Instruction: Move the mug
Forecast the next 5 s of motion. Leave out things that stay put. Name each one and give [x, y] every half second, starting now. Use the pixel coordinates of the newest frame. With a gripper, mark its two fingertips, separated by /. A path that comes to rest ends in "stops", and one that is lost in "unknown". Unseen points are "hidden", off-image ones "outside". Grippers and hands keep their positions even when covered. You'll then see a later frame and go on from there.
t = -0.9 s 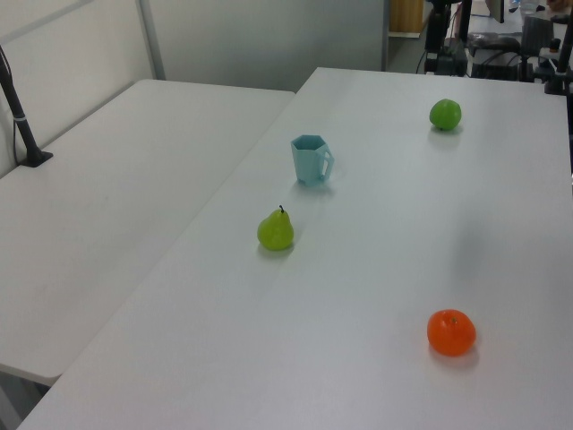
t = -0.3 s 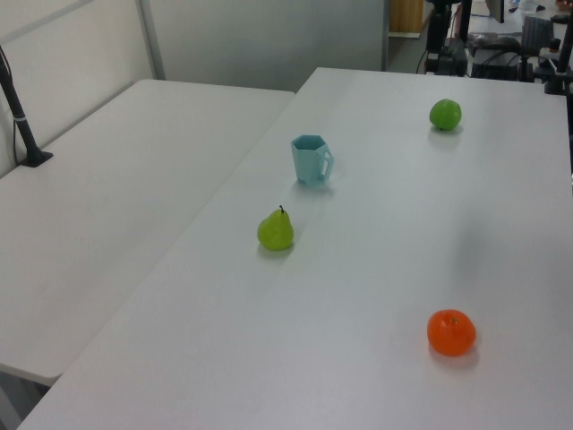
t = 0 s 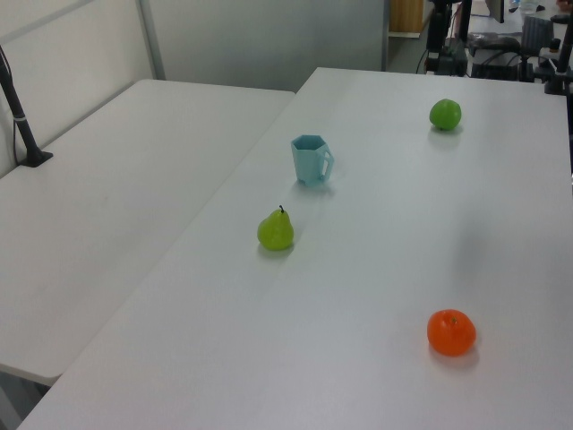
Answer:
light blue hexagonal mug: [312, 160] [312, 160] [312, 160] [312, 160] [312, 160] [312, 160] [312, 160] [311, 160] [308, 159] [307, 155] [304, 132]
gripper: [436, 56]/[431, 71] [433, 59]/[428, 74] [396, 80]/[381, 95] [357, 112]/[337, 125] [339, 142]/[320, 155] [337, 156]/[320, 172] [333, 166]/[319, 179] [332, 167]/[323, 176] [331, 170]/[326, 175] [331, 169]/[326, 174] [328, 149]/[323, 153]

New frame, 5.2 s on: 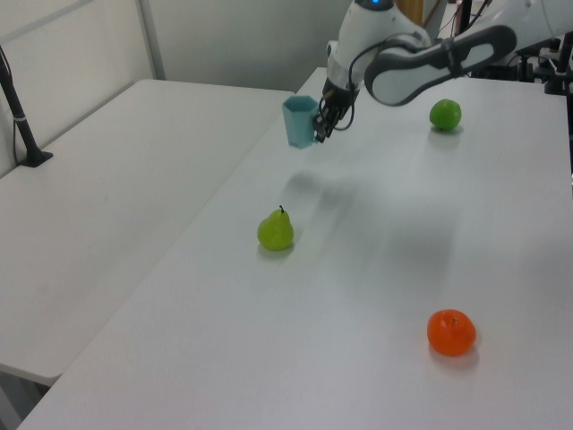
light blue hexagonal mug: [303, 122] [326, 81] [386, 87] [429, 118] [436, 147] [440, 161] [441, 165] [444, 166] stops
gripper: [326, 136]/[320, 140] [348, 93]/[342, 97] [414, 90]/[412, 93] [461, 128]/[460, 132] [467, 157]/[465, 162] [468, 163]/[466, 168] [468, 168]/[467, 174] [470, 169]/[467, 177] [473, 163]/[468, 181] [479, 98]/[471, 115] [463, 37]/[449, 46]

